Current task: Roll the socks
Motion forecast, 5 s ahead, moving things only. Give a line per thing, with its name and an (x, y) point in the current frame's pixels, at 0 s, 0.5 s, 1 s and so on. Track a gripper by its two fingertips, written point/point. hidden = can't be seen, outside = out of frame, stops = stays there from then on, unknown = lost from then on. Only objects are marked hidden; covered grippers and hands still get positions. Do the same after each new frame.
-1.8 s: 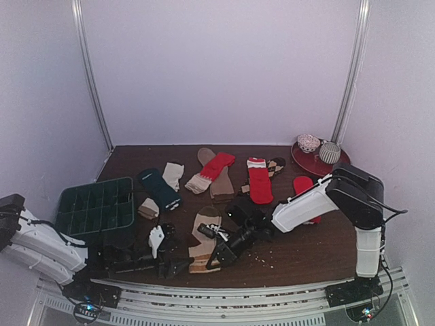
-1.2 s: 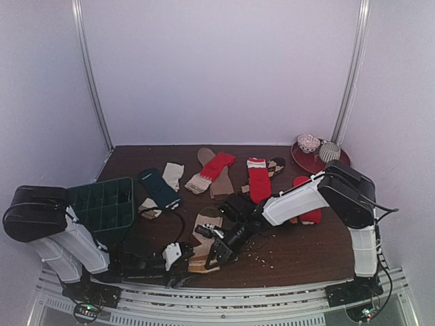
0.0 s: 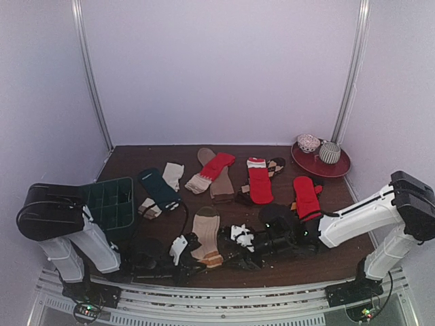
beige sock pair with orange stripes: (205, 238) (205, 238) (204, 238) (201, 238) (203, 244) stops
left gripper: (207, 267)/(205, 265) (205, 268)/(204, 266) (205, 270)/(203, 267) (200, 276)/(199, 273) (193, 273)/(188, 271) (197, 277)/(191, 274) (200, 282)/(198, 277) (205, 275)/(203, 273) (208, 272)/(207, 270) (206, 274)/(204, 272) (204, 276)/(203, 273)
right gripper: (222, 262)/(225, 266) (216, 259)/(220, 267) (208, 259)/(212, 267) (203, 264)/(207, 271) (205, 275)/(207, 278) (207, 274)/(210, 276) (209, 274)/(212, 276) (212, 274)/(215, 276) (219, 263)/(224, 266) (220, 271)/(222, 276) (212, 272)/(216, 277)

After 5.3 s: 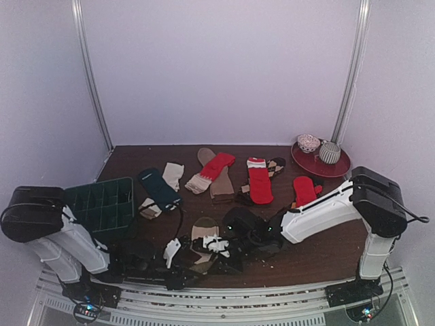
beige sock pair with orange stripes: (203, 245) (205, 245) (205, 245) (206, 245) (206, 245) (205, 245) (205, 245) (205, 245) (210, 246) (213, 246) (213, 246)
left gripper: (202, 276)/(200, 274) (199, 268)/(192, 266) (201, 274)/(198, 270) (204, 270)/(202, 267) (202, 267)/(200, 265) (200, 266)/(199, 263) (200, 266)/(198, 263) (200, 267)/(197, 263) (194, 272)/(195, 268) (207, 269)/(204, 267) (202, 275)/(202, 268)
right gripper: (207, 271)/(210, 274) (207, 267)/(210, 269) (207, 268)/(209, 270) (208, 268)/(211, 270) (215, 267)/(214, 271) (217, 266)/(215, 270) (211, 263)/(212, 267) (205, 261)/(208, 264) (208, 260)/(211, 263) (211, 261)/(214, 263) (212, 261)/(215, 264)

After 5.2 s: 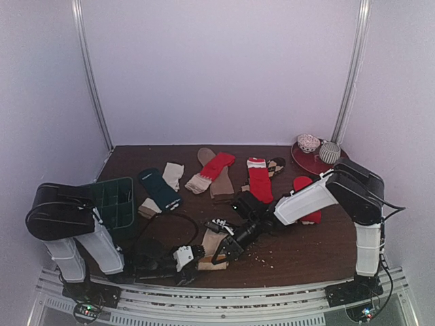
beige sock pair with orange stripes: (213, 247) (214, 247) (215, 246) (218, 245) (223, 246) (225, 246) (226, 247) (223, 248) (220, 250) (222, 249) (227, 248)
left gripper: (196, 278)/(198, 269) (195, 277)/(198, 268) (204, 269)/(204, 265) (214, 263)/(213, 261) (217, 264)/(216, 261) (217, 265)/(216, 262) (217, 266)/(215, 263) (211, 269)/(212, 265) (207, 272)/(210, 266) (214, 266)/(214, 263) (222, 263)/(221, 261)
right gripper: (212, 261)/(215, 264) (213, 261)/(215, 264) (213, 261)/(216, 264) (223, 262)/(225, 264) (227, 265)/(229, 273) (226, 265)/(228, 272) (224, 265)/(228, 272) (219, 263)/(222, 268) (215, 262)/(218, 265) (219, 263)/(221, 266) (227, 265)/(231, 271)

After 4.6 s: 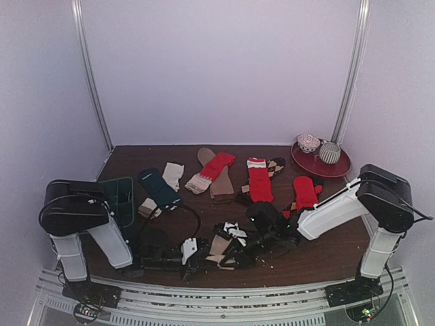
beige sock pair with orange stripes: (223, 249) (229, 248) (231, 248) (228, 250) (224, 253) (224, 253) (224, 254) (227, 254) (231, 254) (230, 256) (228, 258)
left gripper: (216, 264)/(215, 262) (224, 262)/(223, 260) (224, 264)/(224, 260) (214, 269)/(219, 262) (218, 269)/(218, 258) (219, 270)/(219, 254) (220, 266)/(219, 261) (225, 263)/(224, 260) (227, 263)/(226, 260) (224, 264)/(223, 261) (217, 270)/(216, 266)
right gripper: (220, 264)/(222, 266) (231, 266)/(234, 273) (233, 266)/(237, 274) (227, 263)/(232, 269) (221, 269)/(225, 273) (223, 269)/(226, 272) (222, 268)/(225, 271) (232, 266)/(235, 271) (235, 268)/(238, 276) (230, 268)/(236, 273) (230, 269)/(233, 272)

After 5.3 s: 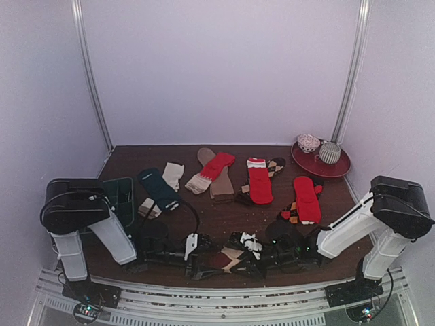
beige sock pair with orange stripes: (228, 259) (229, 259) (231, 258) (233, 257) (235, 256) (236, 257) (234, 260) (232, 262) (231, 263) (233, 263) (240, 263)
left gripper: (224, 272)/(215, 268) (226, 274)/(216, 270) (228, 269)/(224, 267) (232, 265)/(230, 262) (235, 264)/(233, 262) (233, 268)/(229, 263) (229, 272)/(222, 266) (226, 276)/(218, 270) (229, 275)/(219, 268) (231, 270)/(226, 266) (238, 268)/(236, 265)
right gripper: (230, 269)/(234, 272) (230, 269)/(233, 272) (230, 268)/(234, 271) (235, 264)/(238, 266) (238, 266)/(243, 270) (237, 267)/(242, 271) (234, 266)/(238, 269) (232, 267)/(235, 270) (231, 269)/(234, 272) (232, 269)/(236, 272) (239, 267)/(243, 270)

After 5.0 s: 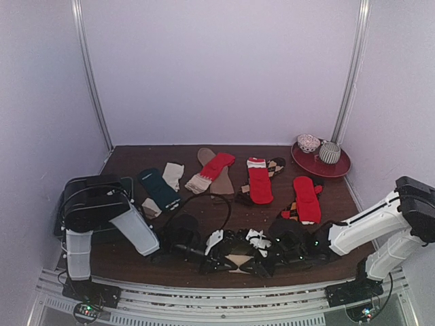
left gripper: (238, 268)/(236, 265) (240, 270)/(239, 267) (241, 270)/(239, 267) (239, 271)/(232, 266) (237, 269)/(231, 266) (234, 267)/(231, 265) (237, 265)/(234, 263) (238, 265)/(236, 263) (237, 263)/(236, 261) (233, 259)/(232, 257) (230, 256)/(230, 254)
right gripper: (239, 267)/(243, 270) (239, 264)/(253, 271) (239, 263)/(254, 271) (233, 259)/(248, 269) (230, 257)/(245, 270) (229, 257)/(242, 272) (233, 258)/(244, 271) (237, 261)/(244, 270) stops

